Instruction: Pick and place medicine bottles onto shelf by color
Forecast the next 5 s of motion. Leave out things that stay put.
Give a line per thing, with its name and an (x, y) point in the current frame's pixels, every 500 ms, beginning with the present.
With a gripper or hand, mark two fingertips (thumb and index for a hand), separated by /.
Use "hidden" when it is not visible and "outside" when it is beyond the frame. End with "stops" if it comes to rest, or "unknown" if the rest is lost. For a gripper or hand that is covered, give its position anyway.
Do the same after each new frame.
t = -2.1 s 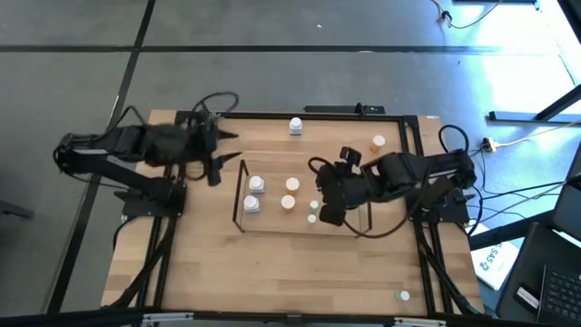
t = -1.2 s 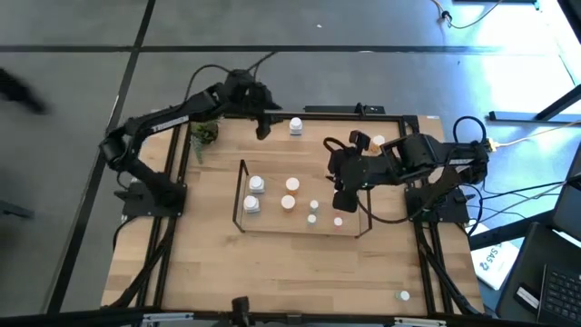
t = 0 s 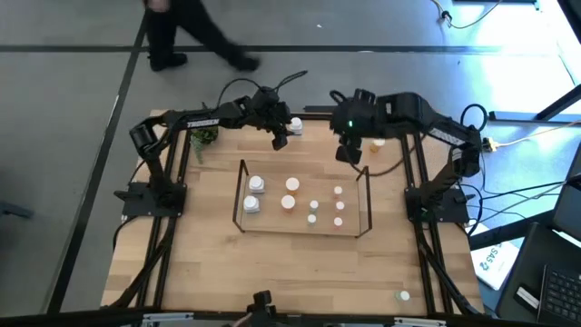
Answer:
human hand: (247, 325)/(251, 314) (245, 325)/(251, 309) outside outside outside outside outside outside (248, 319)/(259, 306) (258, 317)/(265, 306) (257, 318)/(265, 306)

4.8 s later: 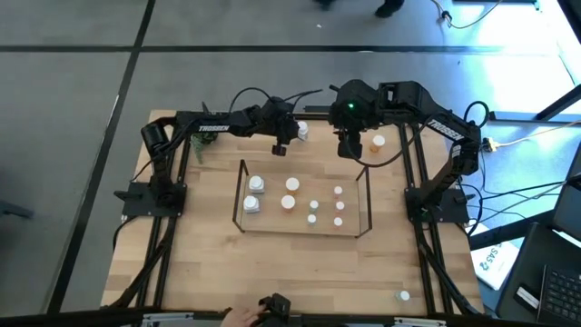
human hand: (258, 318)/(266, 306) (256, 319)/(264, 307) (254, 319)/(264, 305) (259, 319)/(269, 305) (257, 316)/(270, 297) (262, 307)/(275, 290) (267, 298)/(278, 284) (269, 293)/(279, 279) stops
robot's left gripper: (300, 128)/(299, 135) (300, 128)/(299, 135) (299, 119)/(298, 127) (300, 121)/(298, 131) (301, 114)/(297, 133) (305, 118)/(300, 136) (303, 120)/(298, 137) (306, 118)/(300, 134) (306, 119)/(300, 134) (305, 122)/(300, 136) (304, 124)/(300, 134)

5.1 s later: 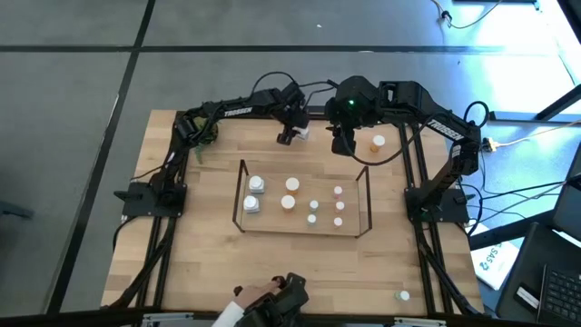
white square medicine bottle: (301, 130) (301, 129) (302, 129) (294, 125) (280, 119) (266, 145) (260, 187) (260, 211) (260, 234) (259, 229) (264, 223)
human hand: (270, 292)/(279, 282) (273, 294)/(281, 286) (281, 297)/(279, 287) (269, 306)/(264, 295) outside outside outside outside outside outside outside
robot's left gripper: (304, 123)/(301, 133) (304, 125)/(300, 134) (304, 126)/(301, 134) (295, 121)/(293, 130) (278, 114)/(278, 124) (262, 138)/(263, 148) (258, 186)/(258, 197) (252, 211)/(253, 223) (259, 223)/(261, 234) (256, 212)/(257, 223) (263, 218)/(264, 228)
robot's right gripper: (326, 129)/(328, 116) (326, 129)/(328, 116) (326, 129)/(328, 116) (326, 129)/(328, 117) (325, 128)/(327, 116) (321, 157)/(318, 145) (321, 165)/(317, 152) (327, 182)/(319, 171) (329, 193)/(321, 181) stops

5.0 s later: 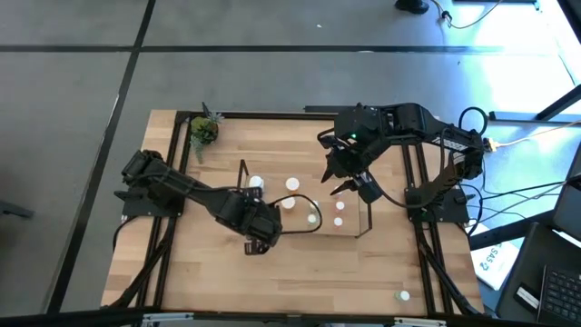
white square medicine bottle: (264, 223) (260, 224) (259, 221) (261, 226) (254, 237) (239, 253) (224, 263) (226, 258) stops
robot's left gripper: (263, 218)/(264, 228) (260, 219)/(262, 230) (257, 215)/(258, 226) (261, 217)/(262, 227) (257, 232)/(256, 243) (238, 255)/(237, 266) (224, 257)/(225, 268) (224, 254)/(225, 264) (227, 250)/(228, 260) stops

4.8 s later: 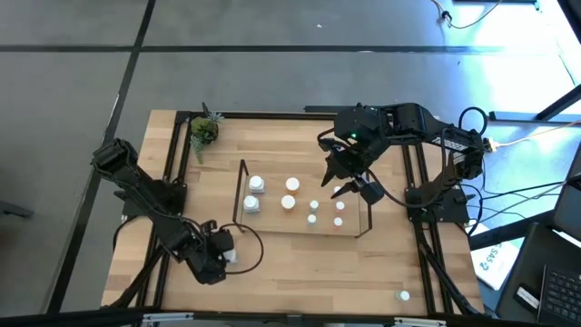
robot's left gripper: (227, 249)/(230, 262) (227, 246)/(230, 266) (229, 245)/(231, 268) (220, 232)/(222, 255) (206, 245)/(208, 269) (203, 248)/(205, 272) (203, 246)/(205, 270) (197, 255)/(197, 280) (203, 260)/(203, 284) (213, 258)/(217, 279) (219, 253)/(226, 272)
robot's right gripper: (331, 199)/(322, 188) (331, 199)/(322, 188) (331, 199)/(322, 188) (331, 199)/(322, 188) (316, 189)/(308, 176) (319, 218)/(308, 207) (293, 230)/(285, 218) (257, 262)/(251, 249) (245, 274)/(240, 261) (244, 275)/(240, 263) (238, 261)/(238, 249)

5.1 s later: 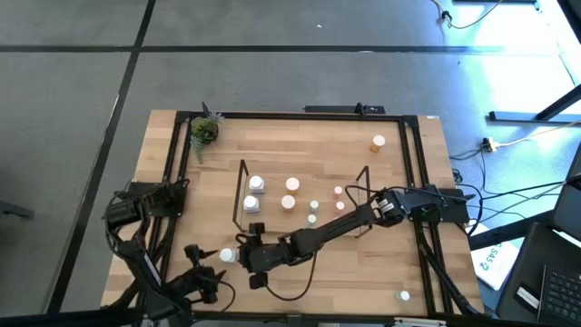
robot's left gripper: (218, 251)/(225, 269) (223, 245)/(230, 263) (234, 248)/(240, 267) (234, 251)/(239, 270) (232, 255)/(237, 274) (227, 256)/(232, 275) (218, 256)/(223, 275) (213, 257)/(218, 277) (209, 256)/(216, 275) stops
robot's right gripper: (238, 261)/(238, 249) (239, 259)/(239, 247) (241, 259)/(241, 247) (241, 259)/(241, 247) (244, 267)/(242, 256) (245, 268)/(243, 257) (245, 267)/(243, 258) (241, 271)/(236, 256) (236, 271)/(233, 255) stops

